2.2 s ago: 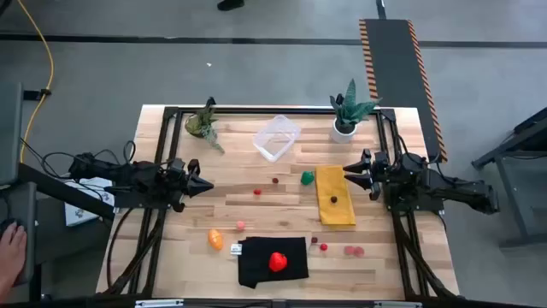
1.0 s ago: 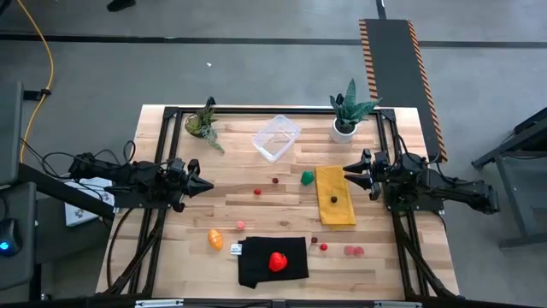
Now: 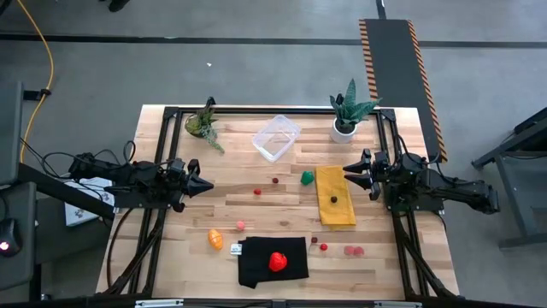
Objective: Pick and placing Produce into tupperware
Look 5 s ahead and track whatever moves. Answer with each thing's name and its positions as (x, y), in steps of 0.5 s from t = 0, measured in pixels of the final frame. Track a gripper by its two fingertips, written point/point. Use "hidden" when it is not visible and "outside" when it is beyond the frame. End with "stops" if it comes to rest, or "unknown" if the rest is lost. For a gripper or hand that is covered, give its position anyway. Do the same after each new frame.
robot's left gripper: (213, 187)/(213, 187) (213, 186)/(213, 186) (213, 186)/(213, 186) (214, 185)/(214, 185) (213, 189)/(213, 189) (213, 189)/(213, 189) (214, 173)/(214, 173) (213, 164)/(213, 164) (185, 136)/(185, 136) (135, 94)/(135, 94) (142, 80)/(142, 80)
robot's right gripper: (343, 176)/(342, 169) (343, 176)/(342, 169) (343, 175)/(342, 169) (343, 171)/(342, 171) (343, 169)/(341, 172) (344, 162)/(342, 161) (385, 130)/(380, 127) (394, 103)/(394, 97) (389, 93)/(392, 87) (381, 96)/(385, 89) (376, 95)/(380, 88)

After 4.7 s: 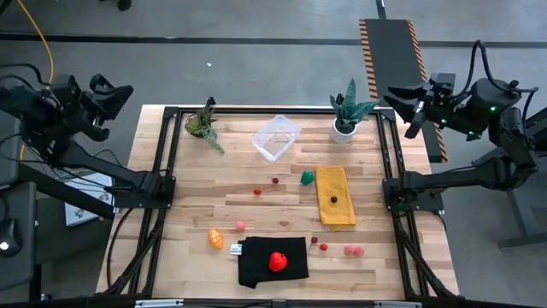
robot's left gripper: (137, 87)/(137, 88) (146, 76)/(146, 76) (173, 90)/(173, 90) (191, 124)/(191, 124) (203, 146)/(203, 146) (204, 163)/(204, 163) (211, 177)/(211, 177) (213, 180)/(213, 180) (213, 182)/(213, 182) stops
robot's right gripper: (380, 96)/(384, 89) (374, 90)/(377, 86) (355, 111)/(356, 109) (330, 142)/(332, 139) (330, 164)/(332, 159) (330, 170)/(333, 165) (330, 196)/(333, 193) (336, 198)/(345, 194) (331, 197)/(340, 194) stops

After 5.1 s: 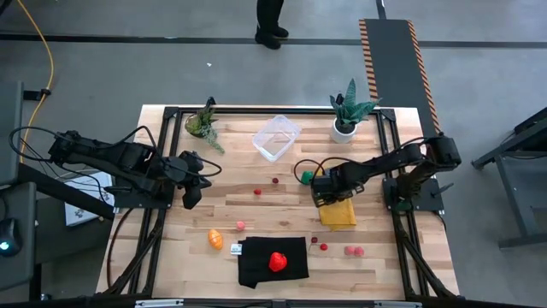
small dark berry: hidden hidden hidden hidden hidden (291, 143) (286, 114) hidden hidden hidden hidden
robot's left gripper: (211, 185)/(211, 185) (211, 185)/(211, 185) (211, 185)/(211, 185) (211, 186)/(211, 186) (211, 186)/(211, 186) (219, 185)/(219, 185) (222, 182)/(222, 182) stops
robot's right gripper: (329, 200)/(337, 197) (330, 200)/(336, 198) (329, 200)/(334, 198) (321, 191)/(325, 188) (306, 167)/(311, 165) (289, 142)/(293, 139) (286, 114)/(289, 111) (273, 128)/(277, 125) (274, 135)/(277, 132) (274, 137)/(277, 135) (273, 140)/(276, 137)

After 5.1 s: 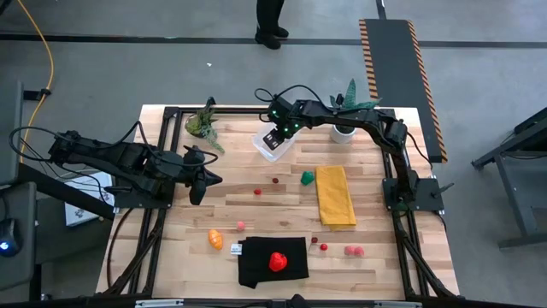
robot's left gripper: (222, 180)/(222, 180) (222, 180)/(222, 180) (222, 180)/(222, 180) (222, 180)/(222, 180) (222, 180)/(222, 180) (226, 175)/(226, 175) (227, 161)/(227, 161) (227, 161)/(227, 161) (226, 168)/(226, 168) (224, 173)/(224, 173) (220, 180)/(220, 180)
robot's right gripper: (273, 140)/(276, 137) (272, 141)/(277, 137) (259, 124)/(263, 121) (263, 96)/(267, 92) (306, 99)/(309, 93) (326, 138)/(328, 131) (327, 175)/(329, 167) (344, 198)/(349, 192) (352, 219)/(360, 217) (356, 245)/(365, 244) (356, 250)/(364, 249)

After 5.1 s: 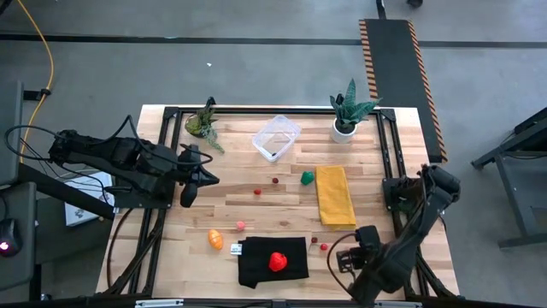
robot's left gripper: (219, 181)/(219, 181) (219, 181)/(219, 181) (219, 181)/(219, 181) (220, 178)/(220, 178) (221, 168)/(221, 168) stops
robot's right gripper: (358, 252)/(367, 251) (353, 253)/(361, 252) (344, 230)/(351, 228) (334, 236)/(338, 232) (336, 243)/(337, 235) (334, 248)/(333, 240) (325, 252)/(324, 244) (323, 252)/(322, 243) stops

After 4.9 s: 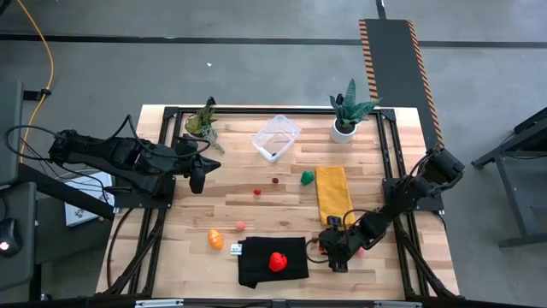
small red berry: (322, 249) (322, 249) hidden hidden hidden hidden (286, 150) hidden hidden hidden hidden
robot's right gripper: (321, 254)/(320, 245) (321, 253)/(320, 247) (319, 259)/(318, 253) (317, 255)/(317, 248) (306, 232)/(306, 225) (287, 182)/(289, 175) (278, 132)/(282, 127) (264, 120)/(268, 116) (267, 126)/(270, 122) (272, 129)/(276, 125) (274, 136)/(278, 133)

